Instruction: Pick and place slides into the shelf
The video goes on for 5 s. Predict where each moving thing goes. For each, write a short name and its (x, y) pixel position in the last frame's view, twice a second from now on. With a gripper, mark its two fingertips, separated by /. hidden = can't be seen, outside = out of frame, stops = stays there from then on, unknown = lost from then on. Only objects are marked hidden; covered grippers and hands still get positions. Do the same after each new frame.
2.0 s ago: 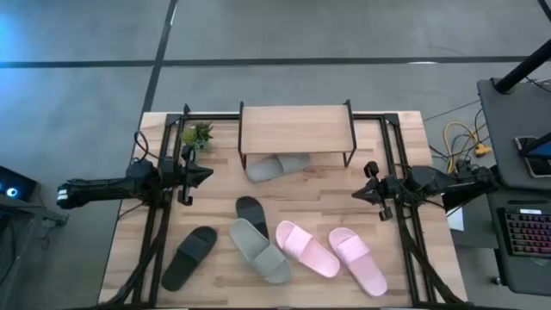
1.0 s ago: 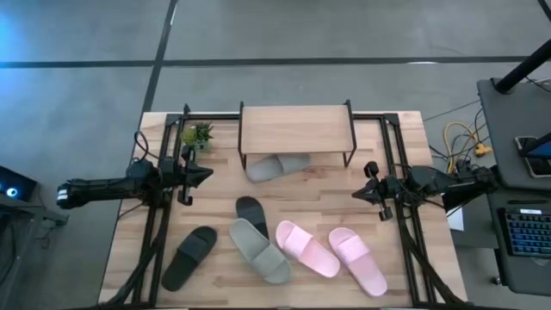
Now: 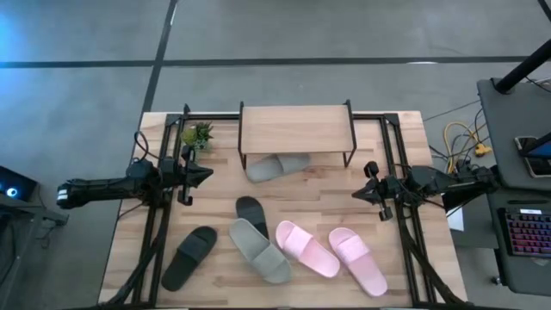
pink slide sandal: (357, 262) (357, 262) (357, 262) (357, 262) (357, 262) (357, 262) (357, 262) (357, 262) (357, 262) (348, 246) (337, 225)
robot's left gripper: (217, 173)/(217, 173) (217, 173)/(217, 173) (216, 173)/(216, 173) (215, 172)/(215, 172) (207, 164)/(207, 164) (212, 169)/(212, 169) (216, 172)/(216, 172) (219, 174)/(219, 174) stops
robot's right gripper: (351, 196)/(351, 196) (355, 192)/(355, 192) (349, 173)/(349, 173) (349, 162)/(349, 162) (310, 170)/(310, 170) (302, 191)/(303, 190) (333, 204)/(341, 199) (355, 243)/(365, 238) (364, 259)/(367, 247) (352, 245)/(354, 234) (343, 230)/(343, 230)

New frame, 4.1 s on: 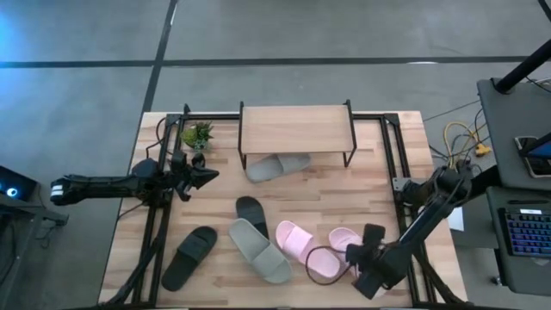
pink slide sandal: (357, 262) (346, 241) (335, 221) (326, 196) (331, 152) (333, 159) (332, 194) (328, 182) stops
robot's left gripper: (222, 175)/(222, 175) (222, 175)/(222, 175) (222, 175)/(222, 175) (222, 175)/(222, 175) (221, 175)/(221, 175) (221, 174)/(221, 174) (222, 174)/(222, 174) (222, 174)/(222, 174) (222, 174)/(222, 174) (222, 174)/(222, 174) (211, 156)/(211, 156)
robot's right gripper: (363, 257)/(364, 244) (351, 242)/(352, 233) (339, 224)/(339, 224) (334, 170)/(334, 170) (344, 121)/(344, 121) (334, 130)/(334, 130) (339, 177)/(339, 177) (336, 167)/(337, 166) (329, 171)/(335, 163) (314, 186)/(321, 176) (310, 172)/(318, 163)

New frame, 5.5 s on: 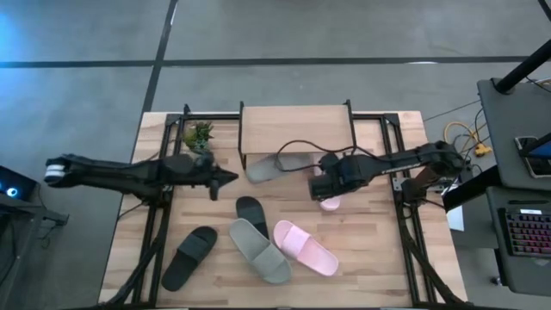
gray slide sandal: (278, 166) (278, 166) (278, 166) (278, 166) (276, 169) (273, 173) (270, 177) (278, 146) (283, 128) (284, 131) (276, 127)
robot's left gripper: (238, 175)/(238, 175) (262, 180)/(262, 180) (280, 176)/(283, 176) (281, 171)/(288, 168) (287, 167)/(291, 166) (289, 173)/(289, 173) (277, 161)/(277, 161) (282, 114)/(282, 114) (292, 120)/(296, 118) (290, 118)/(298, 119) (281, 120)/(289, 120)
robot's right gripper: (330, 179)/(341, 173) (342, 185)/(355, 185) (355, 179)/(366, 176) (366, 175)/(377, 172) (368, 174)/(379, 172) (368, 174)/(379, 171) (368, 172)/(378, 168) (367, 167)/(378, 164) stops

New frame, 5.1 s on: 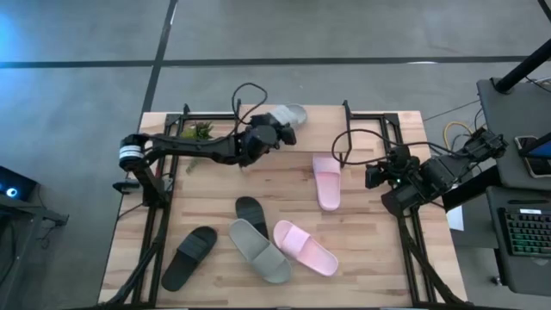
robot's left gripper: (279, 121)/(287, 121) (289, 129)/(296, 130) (255, 138)/(256, 139) (249, 125)/(250, 125) (244, 120)/(245, 121) (254, 131)/(254, 132) (263, 140)/(263, 140) (259, 134)/(260, 135) (251, 127)/(251, 127) (239, 173)/(239, 173) (245, 210)/(247, 213)
robot's right gripper: (367, 165)/(377, 162) (368, 171)/(378, 168) (346, 160)/(349, 158) (311, 140)/(311, 140) (288, 132)/(289, 132) (291, 121)/(292, 121) (293, 128)/(294, 128) (292, 130)/(293, 130) (301, 123)/(301, 123) (311, 146)/(311, 145) (332, 166)/(335, 163)

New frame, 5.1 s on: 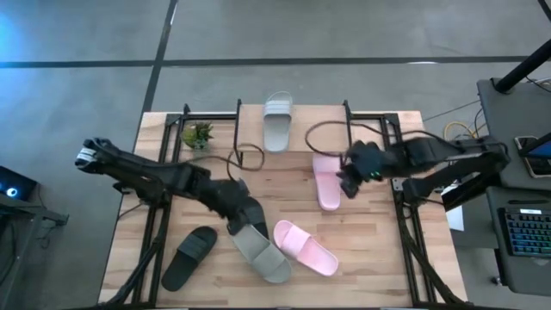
gray slide sandal: (261, 251) (261, 251) (261, 253) (263, 256) (280, 222) (294, 195) (294, 195) (295, 191) (297, 187) (298, 184) (306, 181)
robot's left gripper: (249, 219)/(251, 223) (268, 246)/(270, 252) (265, 252)/(268, 259) (267, 264)/(267, 265) (277, 211)/(277, 211) (299, 194)/(299, 194) (297, 194)/(297, 194) (298, 189)/(298, 189) (299, 188)/(299, 188) (300, 185)/(300, 185) (295, 187)/(296, 188)
robot's right gripper: (337, 174)/(341, 169) (349, 199)/(356, 192) (349, 198)/(356, 191) (349, 198)/(356, 191) (347, 188)/(354, 183) (338, 192)/(345, 187) (334, 194)/(340, 188) (334, 194)/(340, 188) (328, 185)/(335, 179) (321, 182)/(327, 177) (327, 178)/(328, 177)

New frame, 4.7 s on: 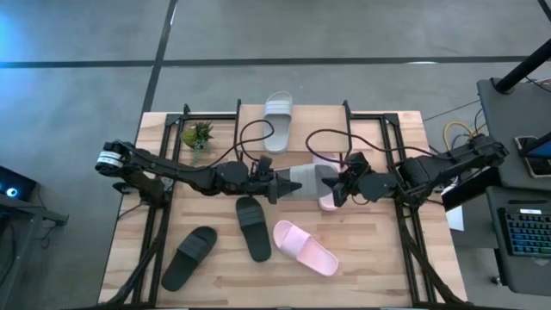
gray slide sandal: (299, 183) (310, 180) (321, 178) (329, 179) (330, 185) (331, 191) (331, 192) (331, 192) (331, 191) stops
robot's left gripper: (300, 184)/(300, 184) (284, 185)/(287, 188) (271, 164)/(277, 167) (272, 165)/(277, 168) (273, 170)/(279, 173) (272, 171)/(277, 175) (271, 173)/(276, 176) (255, 178)/(259, 185) stops
robot's right gripper: (323, 179)/(325, 177) (332, 174)/(333, 173) (352, 142)/(353, 142) (344, 175)/(344, 174) (338, 172)/(342, 165) (348, 168)/(354, 159) (346, 186)/(350, 176) (332, 199)/(338, 190) (333, 185)/(340, 178) (338, 178)/(341, 174) (334, 185)/(334, 184)

